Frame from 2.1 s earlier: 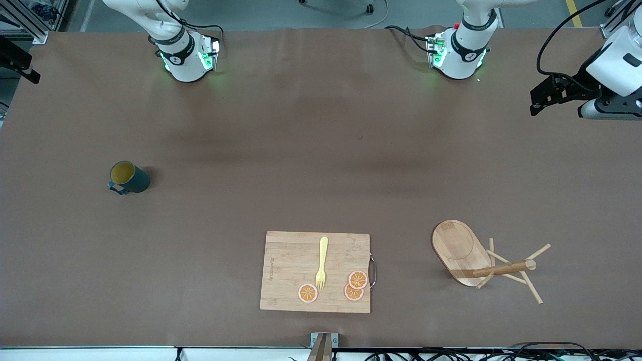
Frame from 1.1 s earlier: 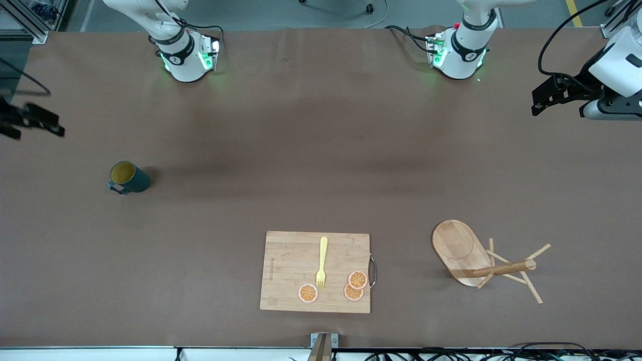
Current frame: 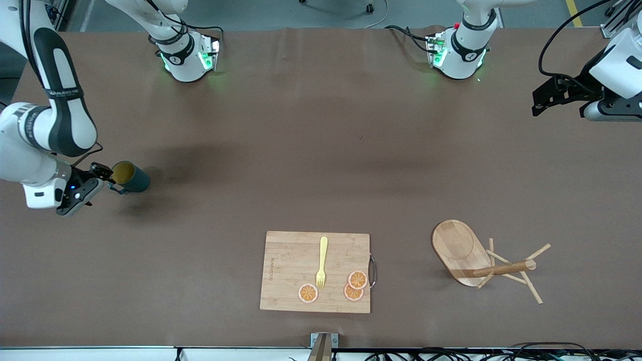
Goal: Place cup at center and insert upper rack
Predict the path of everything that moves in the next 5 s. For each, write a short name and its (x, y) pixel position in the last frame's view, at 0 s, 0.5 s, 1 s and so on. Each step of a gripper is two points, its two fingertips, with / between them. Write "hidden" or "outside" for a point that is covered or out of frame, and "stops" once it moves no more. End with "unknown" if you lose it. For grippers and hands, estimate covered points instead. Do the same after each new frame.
teal mug: (129, 178) (129, 178) (129, 178) (136, 175) (171, 167) (248, 150) (310, 142) (333, 145) stops
robot's left gripper: (535, 113)/(579, 114) (538, 113)/(582, 114) (539, 113)/(583, 114) (541, 112)/(585, 112) (542, 111)/(586, 111) (542, 109)/(585, 109) (541, 109)/(584, 109) (542, 110)/(586, 109) (526, 125)/(567, 121) (453, 150)/(487, 137) (371, 155)/(397, 134)
robot's right gripper: (88, 202)/(110, 182) (105, 196)/(123, 175) (115, 192)/(126, 178) (123, 184)/(124, 183) (148, 175)/(148, 174) (238, 151)/(240, 151) (304, 137)/(305, 137) (326, 145)/(327, 145) (313, 145)/(332, 150) (244, 153)/(276, 156) (115, 172)/(151, 170)

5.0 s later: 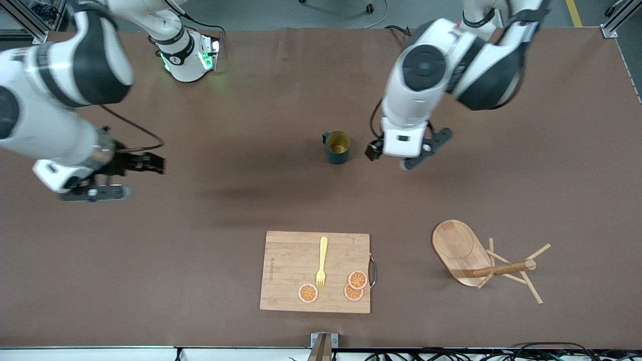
teal mug: (337, 147) (337, 147) (337, 147) (337, 147) (337, 147) (337, 147) (337, 147) (337, 148) (339, 148) (352, 149) (381, 163)
robot's left gripper: (376, 155)/(402, 135) (323, 137)/(342, 116) (310, 128)/(327, 111) (315, 139)/(330, 126) (319, 144)/(332, 134) (320, 142)/(329, 135) (320, 145)/(328, 139) (324, 145)/(330, 141) (322, 146)/(326, 142) (332, 145)/(336, 140) (366, 158)/(370, 151)
robot's right gripper: (125, 172)/(160, 170) (62, 165)/(100, 164) (33, 157)/(73, 158) (36, 156)/(76, 157) (34, 149)/(75, 150) (30, 134)/(71, 134) (18, 116)/(61, 117) (9, 106)/(53, 107) (5, 97)/(49, 98) (10, 95)/(54, 96) (10, 95)/(53, 96)

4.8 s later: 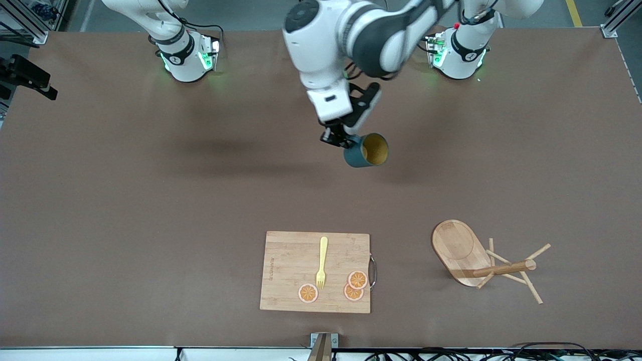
teal mug: (365, 150) (398, 177) (430, 203) (463, 229) (479, 242) (490, 249) (492, 252) (489, 254) stops
robot's left gripper: (345, 147)/(349, 141) (395, 175)/(398, 168) (441, 202)/(442, 194) (464, 228)/(464, 220) (485, 240)/(484, 233) (494, 246)/(492, 239) (499, 249)/(498, 242) (499, 252)/(496, 241) (511, 261)/(503, 230) (515, 215)/(529, 191) (512, 167)/(547, 156)

